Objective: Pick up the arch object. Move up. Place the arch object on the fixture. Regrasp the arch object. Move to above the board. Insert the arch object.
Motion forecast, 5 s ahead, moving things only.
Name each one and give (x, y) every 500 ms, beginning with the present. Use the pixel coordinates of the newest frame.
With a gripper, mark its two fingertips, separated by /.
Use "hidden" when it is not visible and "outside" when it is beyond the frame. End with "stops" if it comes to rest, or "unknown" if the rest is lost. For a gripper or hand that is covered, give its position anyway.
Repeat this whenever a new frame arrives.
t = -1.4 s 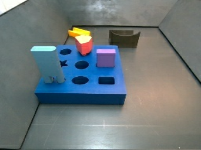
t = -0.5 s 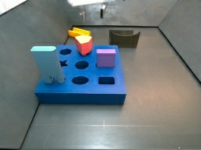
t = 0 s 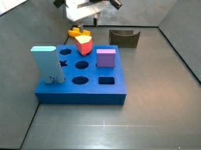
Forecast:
yellow arch block: (79, 33) (80, 33) (80, 32) (80, 30) (80, 26) (81, 22) (80, 12) (79, 3) hidden hidden hidden
gripper: (95, 27)/(83, 33) (93, 32)/(83, 38) (91, 33)/(86, 36) (91, 33)/(87, 35) (91, 30)/(87, 33) (92, 22)/(87, 24) (92, 12)/(87, 15) (91, 0)/(85, 2) outside outside outside

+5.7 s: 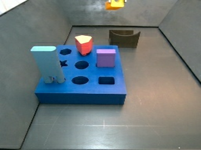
yellow arch block: (115, 4) (121, 8) (123, 10) (122, 25) (122, 32) stops
gripper: (123, 3)/(113, 3) (130, 4)/(120, 4) (133, 5)/(123, 6) (131, 23)/(122, 23) (131, 28)/(122, 28) (137, 28)/(117, 28) (140, 15)/(119, 15) (143, 1)/(121, 1) (145, 1)/outside (144, 1)/outside (143, 1)/outside

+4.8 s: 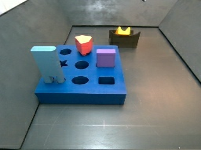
yellow arch block: (121, 34) (121, 34) (121, 34) (121, 34) (121, 34) (121, 34) (121, 34) (121, 32) (119, 21) (115, 7) hidden
gripper: (143, 2)/outside (142, 0)/outside outside outside (138, 2)/(117, 1) (134, 17)/(115, 17) (133, 29)/(114, 29) (128, 33)/(120, 33) (124, 23)/(115, 23) (120, 7)/(110, 8) outside

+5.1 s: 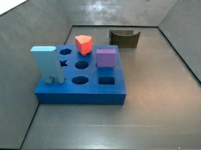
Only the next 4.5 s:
yellow arch block: hidden hidden hidden hidden hidden hidden (103, 12) (104, 27) (104, 35) (106, 38)
gripper: outside outside outside outside outside outside (110, 6)/(97, 6) (112, 26)/(100, 25) (111, 33)/(99, 33) (113, 38)/(102, 38)

